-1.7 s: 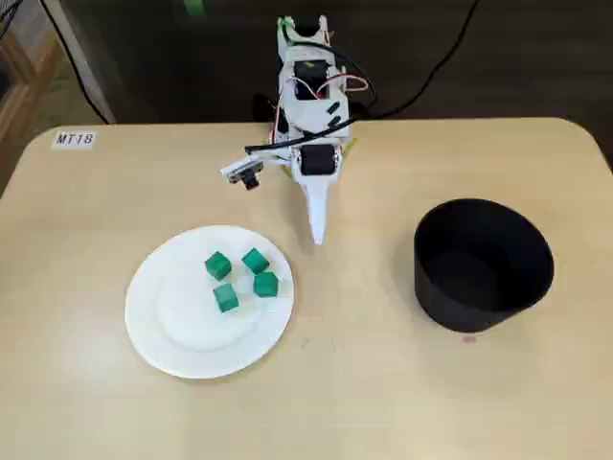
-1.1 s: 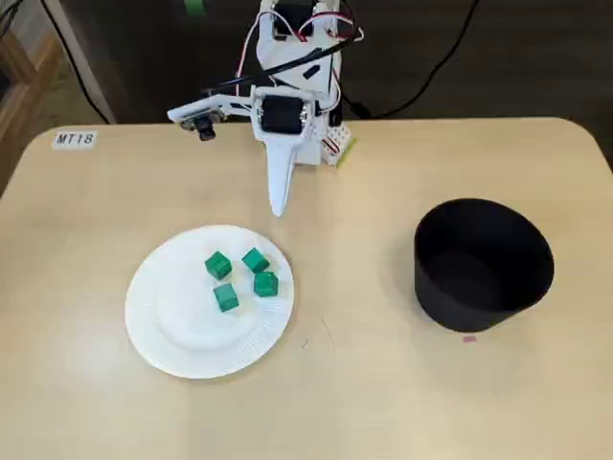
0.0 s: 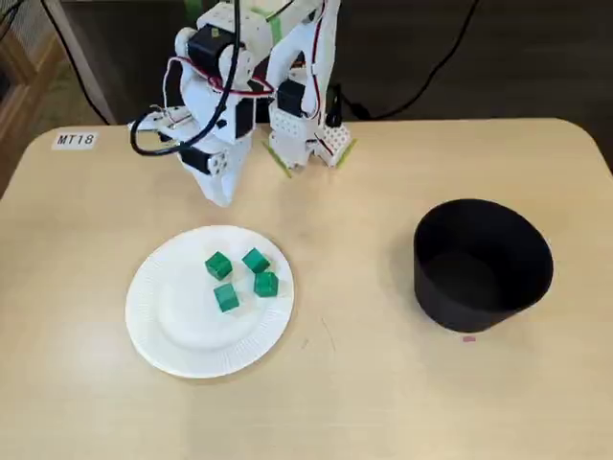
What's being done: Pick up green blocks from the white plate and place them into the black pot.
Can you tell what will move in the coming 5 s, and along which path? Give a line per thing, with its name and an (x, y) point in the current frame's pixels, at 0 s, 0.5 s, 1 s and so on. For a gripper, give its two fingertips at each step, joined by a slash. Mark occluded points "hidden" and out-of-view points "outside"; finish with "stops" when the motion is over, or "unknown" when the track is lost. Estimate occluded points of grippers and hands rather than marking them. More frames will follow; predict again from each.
green block: (218, 265) (218, 265) (218, 265) (266, 252) (313, 239) (480, 205) (465, 258) (448, 284) (434, 274) stops
gripper: (222, 204)/(222, 204) (228, 218)/(200, 247) (231, 236)/(203, 267) (232, 258)/(212, 279) (205, 270)/(193, 277) (477, 215)/(486, 213) (506, 248)/(519, 247) (455, 245)/(457, 245) (284, 225)/(284, 225) (237, 243)/(237, 243) (242, 254)/(213, 276)

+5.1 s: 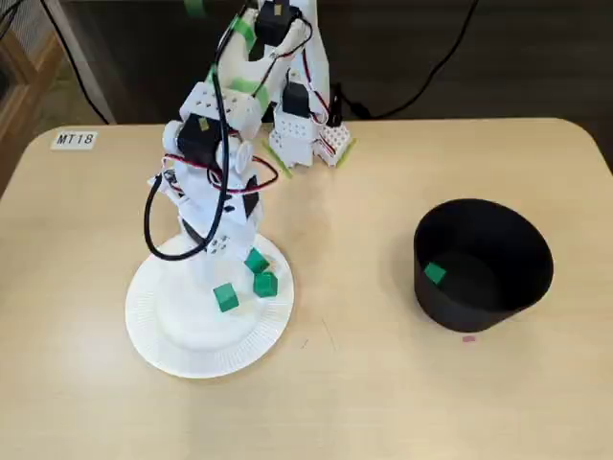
green block: (226, 297) (221, 303) (216, 308) (378, 255) (494, 236) (496, 270) (495, 286) stops
gripper: (240, 259)/(211, 281) (239, 274)/(211, 296) (233, 300)/(221, 308) (287, 280)/(277, 285) (508, 239)/(521, 239) (484, 250)/(521, 256) (367, 243)/(367, 243) (273, 253)/(274, 254) (268, 256)/(269, 287) (266, 264)/(268, 298) (256, 282)/(255, 294)

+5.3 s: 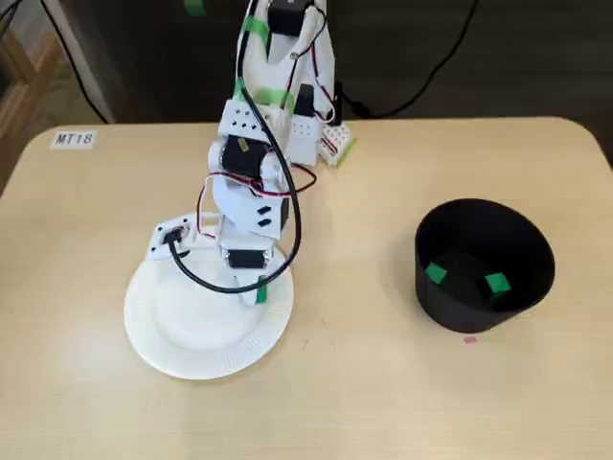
green block: (255, 290) (422, 259) (480, 236) (487, 268) (459, 283) (447, 289) stops
green block: hidden (244, 268) (244, 268) (244, 268) (244, 268) (244, 268) (244, 268) (242, 272) (239, 279) (240, 286) (343, 250)
gripper: (250, 287)/(249, 299) (397, 270)/(406, 266) (481, 242)/(493, 239) (475, 238)/(511, 232) (408, 247)/(409, 247) (248, 238)/(248, 238) (241, 251)/(232, 268) (245, 252)/(225, 285) (244, 267)/(227, 298) (216, 293)/(209, 303) (386, 256)/(392, 246)

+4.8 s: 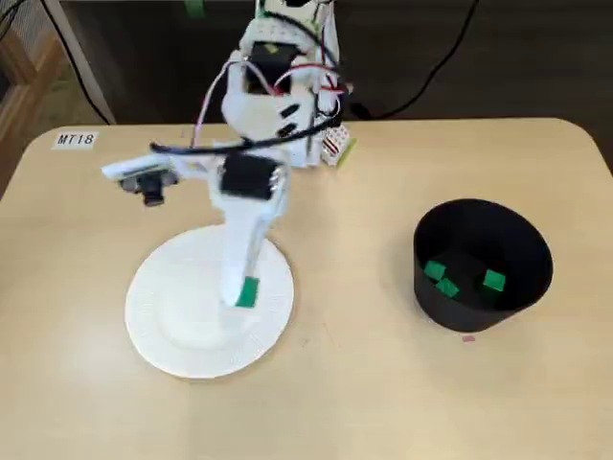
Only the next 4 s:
green block: (494, 283) (494, 283) (479, 291) (464, 300) stops
green block: (244, 291) (491, 189) (483, 225) (475, 261) stops
gripper: (229, 303)/(225, 304) (494, 203)/(501, 190) (491, 223)/(501, 219) (483, 228)/(522, 218) (353, 193)/(353, 193) (314, 215)/(314, 215) (313, 231)/(313, 231) stops

